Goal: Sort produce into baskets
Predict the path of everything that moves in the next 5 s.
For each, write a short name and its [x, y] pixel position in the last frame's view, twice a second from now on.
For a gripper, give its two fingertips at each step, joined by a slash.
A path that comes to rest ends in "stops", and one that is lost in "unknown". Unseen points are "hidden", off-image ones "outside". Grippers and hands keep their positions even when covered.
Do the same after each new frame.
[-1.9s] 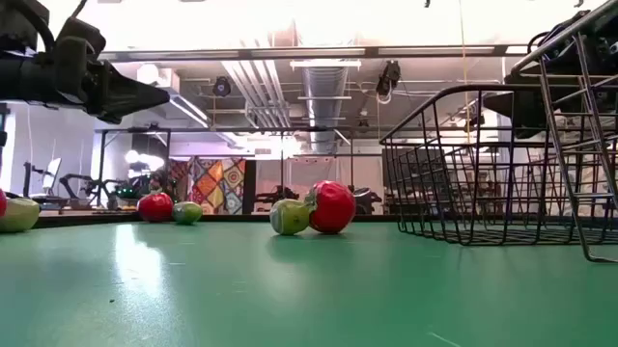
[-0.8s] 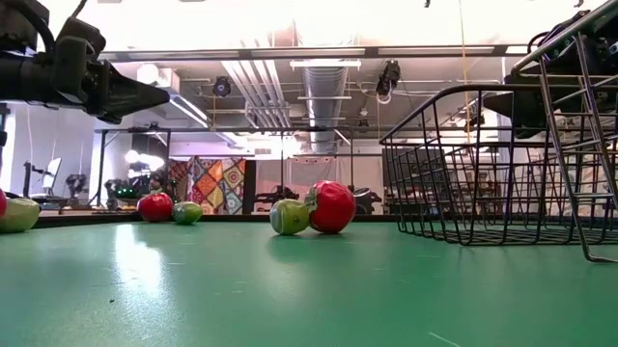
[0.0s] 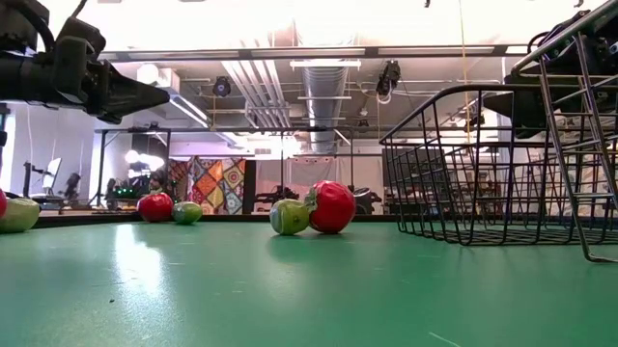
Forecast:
robot's left gripper: [169, 99]/[168, 97] [169, 99]/[168, 97] [169, 81]/[169, 78] [147, 27]/[148, 23] [156, 73]/[161, 71] [184, 107]/[189, 106] [217, 126]/[222, 124] [217, 124]/[222, 123] [213, 160]/[218, 160] [187, 189]/[208, 190] [168, 212]/[202, 209]

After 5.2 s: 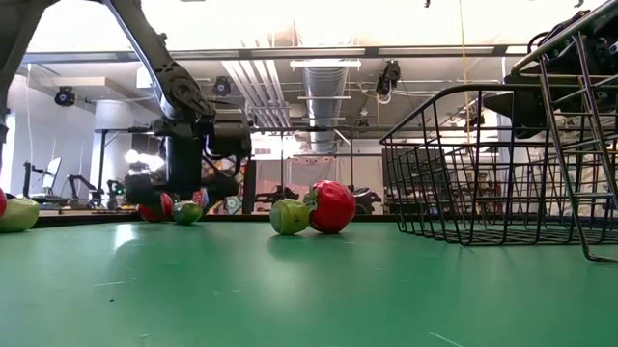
dark green cucumber: [187, 213] [199, 207] [240, 182] [279, 157] [318, 131] [304, 164] [296, 161] [308, 166] [319, 171] [324, 178] [324, 190]
robot's left gripper: [168, 222]/[202, 218] [178, 226]/[201, 222] [240, 189]/[255, 186] [285, 138]/[301, 133] [315, 144]/[333, 139] [294, 168]/[311, 169] [285, 168]/[302, 170] [310, 175]/[327, 175] [310, 176]/[326, 176] [318, 180]/[333, 179] [301, 200]/[315, 202]

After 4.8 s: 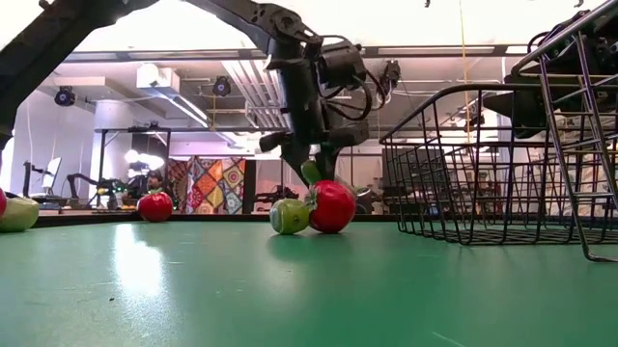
dark green cucumber: [326, 183] [322, 201] [319, 213] stops
robot's left gripper: [314, 188]/[329, 188] [300, 216]/[315, 218] [294, 220]/[319, 225] [305, 185]/[337, 190] [310, 122]/[342, 127] [296, 84]/[326, 91] [293, 57]/[324, 64] [289, 41]/[318, 48] [259, 53]/[284, 62] [218, 90]/[242, 96] [224, 115]/[248, 109]
robot's right gripper: [506, 95]/[485, 113] [506, 95]/[485, 113] [506, 95]/[485, 113] [506, 95]/[485, 113] [506, 95]/[485, 113] [506, 95]/[485, 113] [506, 95]/[485, 113] [505, 89]/[484, 108] [485, 53]/[470, 78] [414, 51]/[403, 65] [347, 91]/[341, 91]

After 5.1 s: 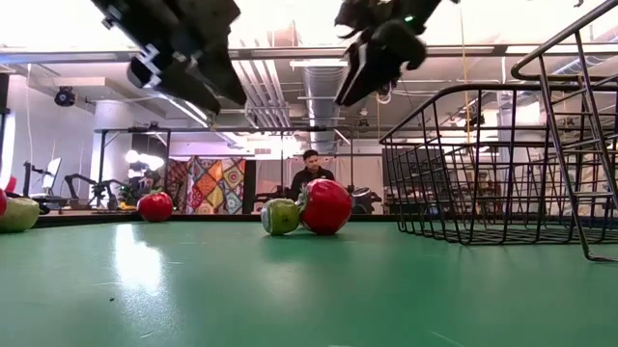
dark green cucumber: [319, 214] [319, 214] [319, 214] [324, 214] [362, 196] [422, 169] [481, 141] [483, 171] [479, 176] [483, 173] [489, 171]
robot's left gripper: [221, 109]/[244, 102] [192, 114]/[215, 95] [179, 161]/[205, 156] [165, 143]/[186, 144] [181, 122]/[206, 116] [180, 119]/[204, 115] [173, 132]/[196, 127] [171, 139]/[192, 133] [172, 138]/[194, 131] [172, 137]/[194, 131] [179, 126]/[200, 120]
robot's right gripper: [342, 104]/[335, 104] [317, 159]/[307, 156] [314, 199]/[300, 194] [325, 226]/[308, 218] [315, 217]/[311, 213] [374, 108]/[377, 109] [480, 132]/[495, 129] [477, 182]/[491, 178] [469, 188]/[483, 186] [473, 184]/[486, 182] [494, 182]/[496, 179]

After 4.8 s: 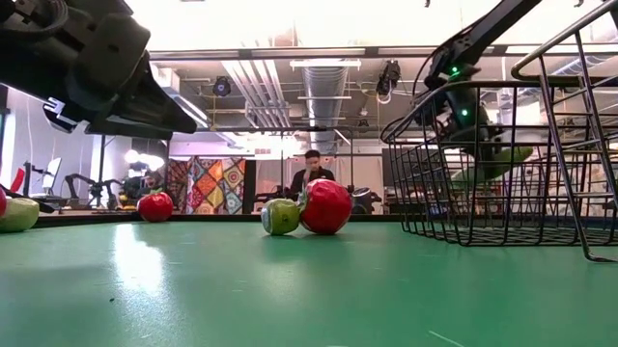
dark green cucumber: [491, 166] [487, 178] [486, 188] [492, 192] [494, 193] [495, 206] [495, 214] stops
robot's left gripper: [173, 137]/[194, 131] [187, 105]/[208, 97] [176, 60]/[193, 60] [167, 50]/[180, 50] [162, 55]/[174, 55] [167, 54]/[180, 55] [167, 50]/[180, 51] [14, 84]/outside outside outside outside
robot's right gripper: [491, 174]/[495, 171] [484, 192]/[486, 190] [480, 193]/[483, 190] [493, 201]/[497, 198] [500, 199]/[504, 196] [490, 199]/[499, 197] [489, 191]/[495, 188] [479, 131]/[485, 131] [466, 10]/[462, 30] [492, 1]/[473, 34] outside/[519, 16]

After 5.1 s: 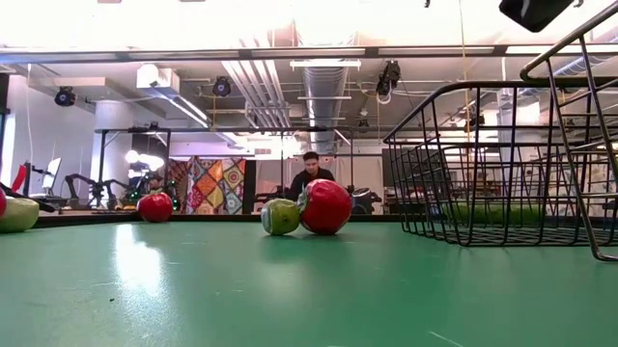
light green cucumber: hidden [164, 127] [228, 156] [273, 195] [277, 209] [280, 212] stops
robot's left gripper: outside [39, 126]/[27, 135] [293, 147]/[304, 149] [289, 190]/[303, 190] [301, 191]/[325, 189] [242, 113]/[263, 109] [210, 101]/[213, 79] [196, 130]/[201, 114] [213, 101]/[220, 88] [219, 96]/[227, 86] [222, 89]/[231, 77]
robot's right gripper: outside/[530, 11] outside/[540, 5] outside/[545, 30] outside/[543, 38] [509, 6]/[473, 32] [409, 34]/[389, 45] [303, 150]/[297, 148] [306, 196]/[297, 187] [303, 210]/[295, 205] [313, 221]/[310, 219] [324, 202]/[322, 202]

